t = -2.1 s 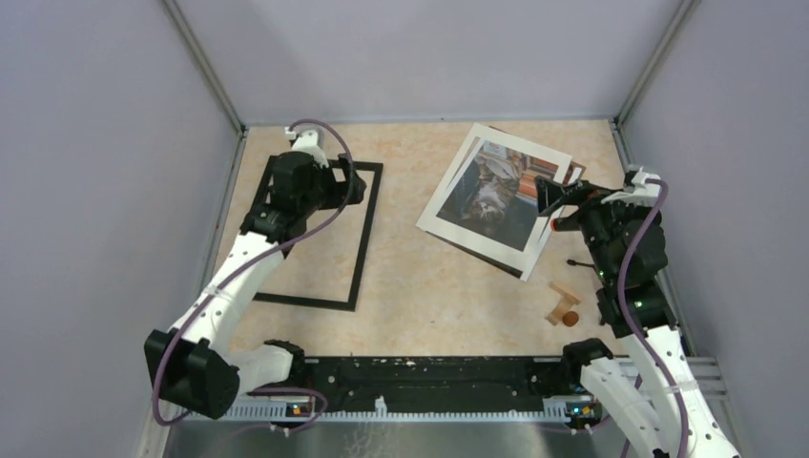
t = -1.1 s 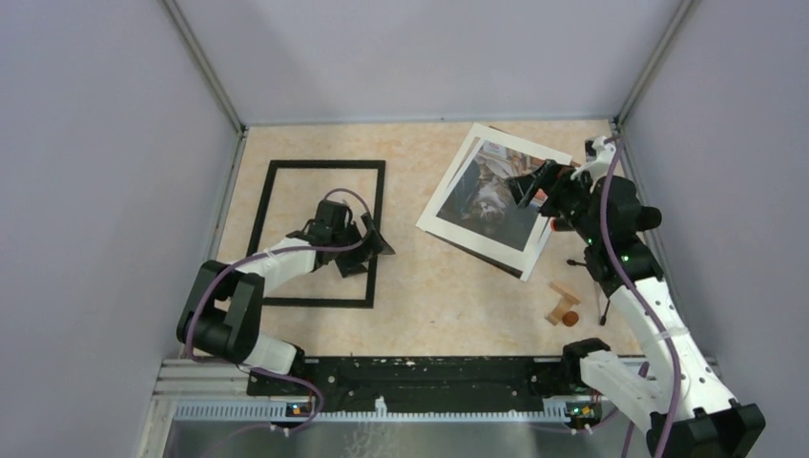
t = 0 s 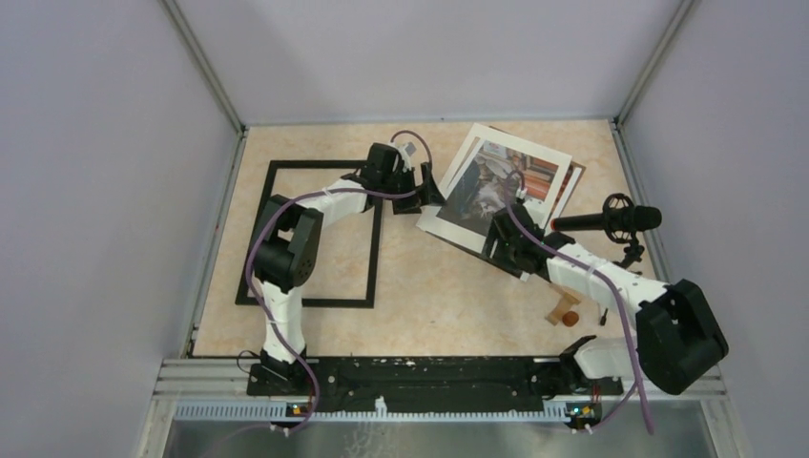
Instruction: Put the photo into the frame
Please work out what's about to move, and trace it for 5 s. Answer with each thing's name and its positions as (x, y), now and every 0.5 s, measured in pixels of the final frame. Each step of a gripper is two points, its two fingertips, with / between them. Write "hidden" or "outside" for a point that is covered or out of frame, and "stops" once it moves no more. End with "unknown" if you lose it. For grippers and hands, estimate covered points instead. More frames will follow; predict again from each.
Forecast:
white mat board: (496, 197) (496, 197) (495, 197) (494, 197) (488, 197) (482, 197) (477, 197) (473, 207) (470, 217) (471, 219) (469, 196)
clear acrylic sheet: (496, 197) (496, 197) (495, 197) (494, 197) (470, 200) (446, 202) (423, 205) (388, 213) (351, 219) (339, 221) (339, 221)
robot's left gripper: (421, 209)/(445, 202) (417, 214)/(442, 209) (419, 214)/(441, 206) (423, 210)/(436, 200) (428, 207)/(433, 201) (422, 210)/(422, 210) (350, 209)/(350, 209) (294, 243)/(294, 243) (286, 258)/(286, 258) stops
robot's right gripper: (488, 250)/(513, 258) (495, 252)/(517, 260) (491, 247)/(512, 254) (487, 243)/(508, 251) (487, 243)/(508, 250) (479, 247)/(506, 251) (463, 243)/(494, 247) (451, 235)/(476, 244) (404, 238)/(420, 250) (398, 236)/(412, 246) (420, 231)/(442, 237)

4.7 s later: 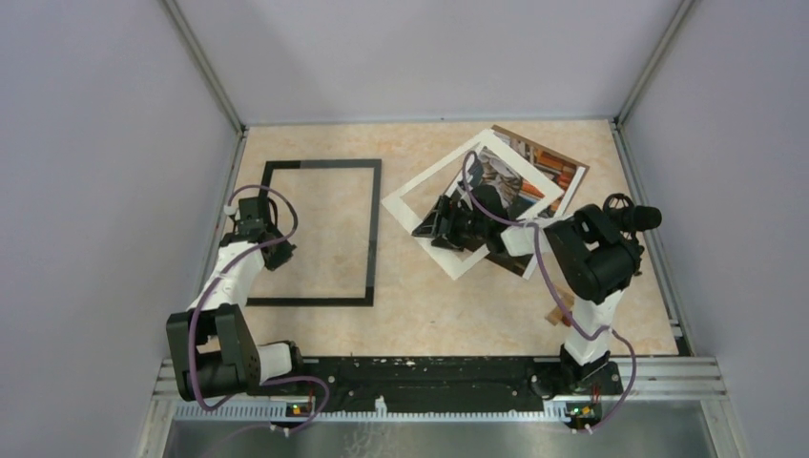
black picture frame: (313, 232) (313, 232) (313, 232) (313, 232) (313, 232) (313, 232) (313, 232) (313, 232) (325, 231) (337, 230) (340, 230)
white mat board: (471, 200) (468, 192) (466, 190) (466, 190) (466, 190) (466, 190) (466, 190) (466, 190) (475, 205) (484, 221) (487, 225)
clear acrylic sheet: (339, 221) (339, 221) (339, 221) (339, 221) (339, 221) (339, 221) (339, 221) (339, 221) (346, 220) (353, 219) (355, 219)
robot's left gripper: (287, 258)/(287, 258) (290, 258)/(290, 258) (292, 256)/(292, 256) (274, 241)/(302, 221) (304, 217)/(331, 204) (307, 216)/(335, 206) (275, 236)/(301, 215) (233, 237)/(255, 213) (249, 231)/(268, 207) (273, 241)/(289, 218) (266, 245)/(284, 219)
robot's right gripper: (415, 232)/(432, 242) (407, 240)/(428, 246) (385, 243)/(394, 248) (394, 248)/(394, 248) (398, 247)/(398, 247) (397, 249)/(397, 249) (395, 249)/(395, 249) (393, 250)/(393, 250) (395, 252)/(395, 252) (400, 248)/(400, 248) (396, 230)/(398, 231)

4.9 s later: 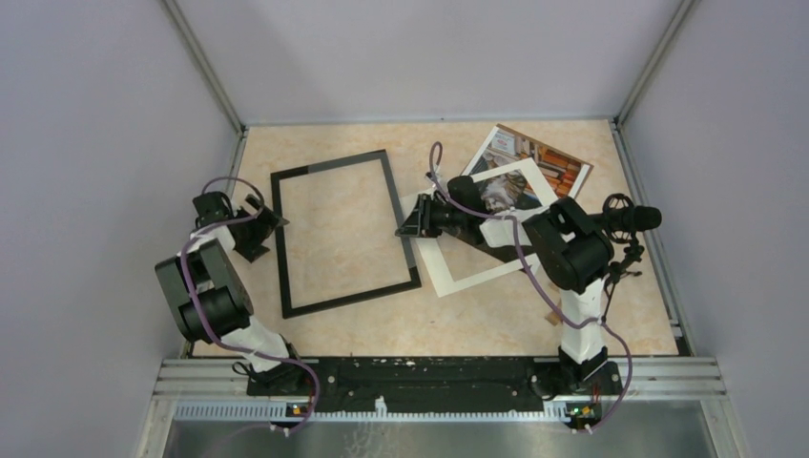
robot's left gripper: (269, 247)/(286, 222) (270, 238)/(285, 213) (273, 235)/(285, 210) stops
robot's right gripper: (396, 232)/(400, 232) (387, 225)/(387, 225) (392, 237)/(392, 237) (404, 242)/(408, 244) (403, 221)/(404, 222) (407, 213)/(407, 213) (407, 221)/(407, 221) (397, 218)/(401, 222) stops

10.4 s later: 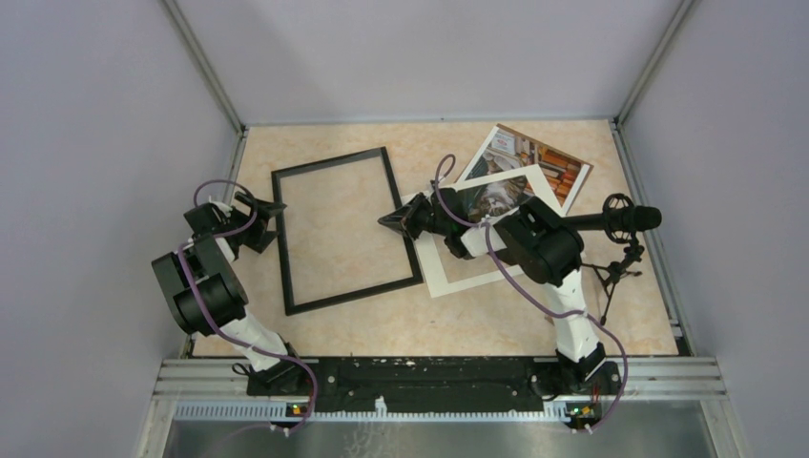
clear acrylic sheet: (339, 228) (340, 228) (340, 229) (338, 228) (337, 227) (335, 226) (334, 225) (333, 224) (331, 221) (325, 213) (330, 222)
robot's right gripper: (378, 220)/(378, 220) (380, 223)/(380, 223) (381, 225)/(381, 225) (376, 222)/(376, 222) (370, 219)/(370, 220) (367, 222)/(369, 224) (363, 221)/(363, 221) (361, 219)/(361, 219) (358, 215)/(358, 215) (342, 207)/(342, 207) (356, 222)/(356, 222)

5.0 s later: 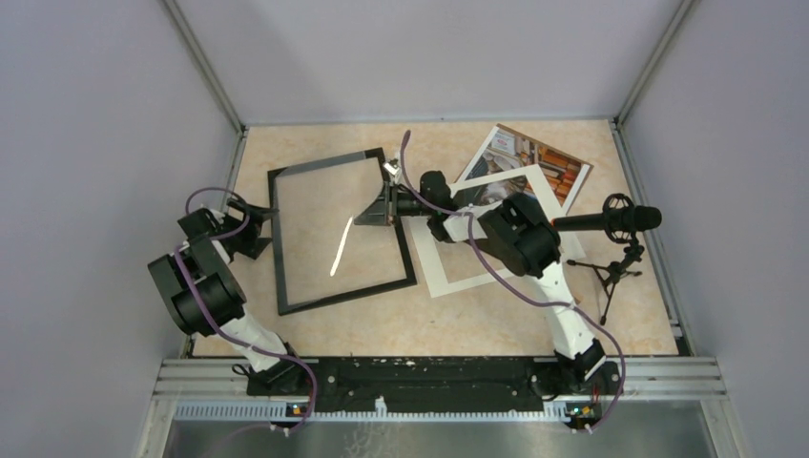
robot's right gripper: (354, 220)/(354, 220) (364, 220)/(364, 220) (363, 219)/(363, 219) (366, 218)/(366, 218) (366, 216)/(367, 216) (368, 219)/(368, 219) (365, 217)/(365, 217) (367, 221)/(368, 222) (365, 219)/(372, 221) (363, 217)/(382, 219) (372, 214)/(396, 213)

